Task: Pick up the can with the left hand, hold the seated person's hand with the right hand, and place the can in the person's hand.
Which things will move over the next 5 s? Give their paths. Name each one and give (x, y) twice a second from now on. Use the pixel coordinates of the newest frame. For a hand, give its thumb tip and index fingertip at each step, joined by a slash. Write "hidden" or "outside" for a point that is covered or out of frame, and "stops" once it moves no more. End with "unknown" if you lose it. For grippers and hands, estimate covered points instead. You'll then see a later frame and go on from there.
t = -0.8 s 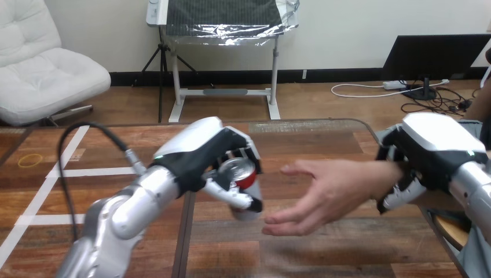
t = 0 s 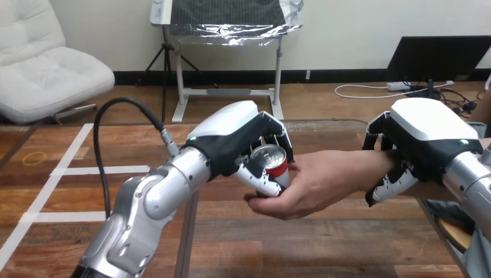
red and white drink can: (271, 175) (275, 172) (279, 170) (284, 168) (286, 166) (289, 165) (292, 163) stops
left robot hand: (279, 191)/(292, 160) (285, 188)/(295, 157) (289, 186)/(300, 156) (293, 184)/(304, 154) (296, 183)/(308, 152) (300, 184)/(311, 151) (305, 185)/(315, 149) (307, 187)/(320, 144) (308, 189)/(325, 140) stops
right robot hand: (369, 203)/(365, 152) (371, 207)/(367, 154) (374, 207)/(369, 154) (376, 206)/(372, 154) (377, 206)/(367, 151) (377, 204)/(359, 141) (378, 204)/(357, 132) (379, 205)/(357, 129) (379, 207)/(357, 126) stops
person's hand: (285, 165)/(249, 201) (282, 164)/(247, 197) (285, 163)/(254, 191) (287, 161)/(260, 186) (289, 161)/(263, 182) (291, 161)/(264, 180) (293, 159)/(265, 178) (294, 158)/(269, 178) stops

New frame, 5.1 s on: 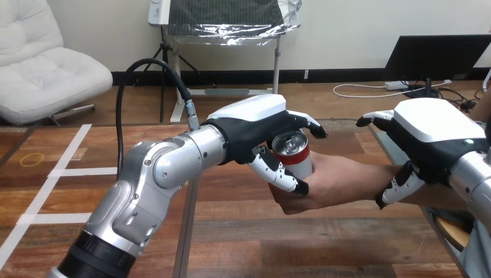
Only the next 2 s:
left robot hand: (307, 190)/(325, 137) (306, 191)/(324, 138) (303, 189)/(321, 135) (280, 172)/(306, 116) (248, 151)/(273, 90)
right robot hand: (379, 206)/(357, 124) (379, 204)/(358, 124) (379, 201)/(359, 123) (382, 194)/(363, 116) (387, 188)/(369, 110)
person's hand: (294, 155)/(271, 177) (292, 154)/(270, 176) (292, 154)/(269, 176) (291, 153)/(269, 172) (291, 151)/(269, 167)

